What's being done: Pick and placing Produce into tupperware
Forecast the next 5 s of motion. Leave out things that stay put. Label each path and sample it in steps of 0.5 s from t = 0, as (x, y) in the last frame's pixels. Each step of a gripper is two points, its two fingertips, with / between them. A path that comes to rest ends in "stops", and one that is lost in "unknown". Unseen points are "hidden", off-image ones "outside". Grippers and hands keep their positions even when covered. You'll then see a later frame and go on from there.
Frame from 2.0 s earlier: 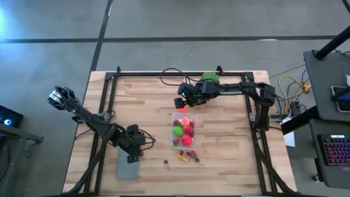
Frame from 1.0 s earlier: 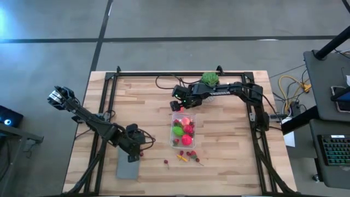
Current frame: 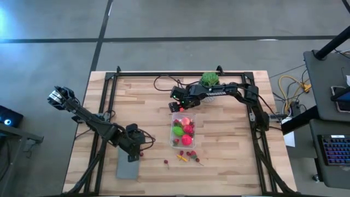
orange fruit: (182, 108) (182, 108) (180, 105) hidden hidden hidden hidden (177, 125) stops
robot's left gripper: (143, 141)/(143, 150) (143, 141)/(144, 150) (143, 141)/(144, 150) (145, 140)/(146, 149) (145, 140)/(146, 149) (145, 141)/(145, 150) (145, 141)/(145, 150) (144, 141)/(143, 150) (144, 151)/(142, 159) (145, 152)/(142, 161) (143, 154)/(142, 158)
robot's right gripper: (177, 110)/(184, 108) (177, 109)/(184, 107) (175, 107)/(181, 105) (177, 112)/(183, 108) (182, 124)/(188, 120) (184, 125)/(190, 121) (190, 134)/(198, 125) (204, 145)/(209, 135) (212, 155)/(220, 146) stops

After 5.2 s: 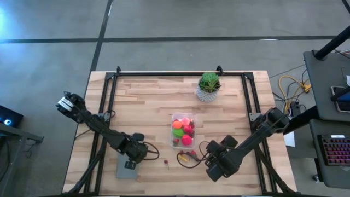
robot's left gripper: (142, 154)/(141, 157) (144, 153)/(143, 157) (151, 140)/(150, 143) (172, 131)/(171, 135) (177, 136)/(176, 141) (167, 128)/(167, 137) (150, 128)/(152, 136) (144, 128)/(146, 135) stops
robot's right gripper: (212, 152)/(220, 143) (213, 150)/(220, 142) (218, 158)/(226, 150) (218, 160)/(227, 153) (217, 162)/(226, 154) (214, 166)/(223, 159) (197, 167)/(204, 159) (198, 162)/(206, 156) (196, 161)/(203, 156) stops

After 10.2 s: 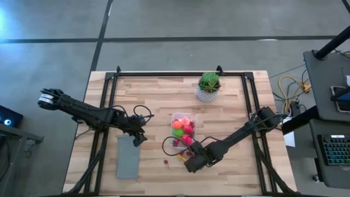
robot's right gripper: (193, 162)/(197, 159) (193, 162)/(198, 159) (195, 169)/(199, 165) (194, 166)/(199, 163) (194, 166)/(198, 162) (194, 165)/(197, 162) (194, 165)/(197, 163) (195, 165)/(196, 163) (187, 162)/(189, 160) (185, 138)/(187, 136) (183, 131)/(188, 128)

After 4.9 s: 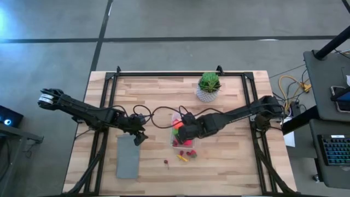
red cherry: (166, 162) (166, 162) (166, 162) (166, 162) (166, 162) (166, 162) (166, 162) (166, 161) (168, 144) hidden hidden
robot's left gripper: (146, 130)/(148, 137) (148, 138)/(148, 145) (157, 152)/(155, 160) (167, 157)/(164, 166) (169, 159)/(167, 168) (169, 160)/(167, 166) (169, 160)/(167, 165) (168, 160)/(167, 163) (170, 144)/(169, 146) (175, 130)/(175, 133) (177, 130)/(178, 137)
robot's right gripper: (183, 131)/(187, 128) (189, 144)/(193, 139) (201, 144)/(208, 141) (203, 147)/(209, 144) (203, 147)/(209, 144) (203, 147)/(209, 144) (203, 147)/(210, 144) (203, 147)/(210, 144) (204, 146)/(210, 143) (207, 132)/(214, 130) (209, 148)/(216, 144)

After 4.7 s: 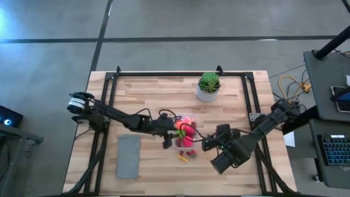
robot's left gripper: (177, 130)/(178, 135) (175, 129)/(175, 137) (155, 129)/(156, 136) stops
robot's right gripper: (208, 134)/(215, 132) (209, 156)/(216, 154) (195, 158)/(201, 157) (193, 155)/(199, 153) (189, 152)/(195, 151) (191, 152)/(197, 151) (191, 154)/(197, 152) (191, 154)/(197, 152) (191, 153)/(197, 151) (192, 154)/(197, 153) (190, 158)/(194, 156)

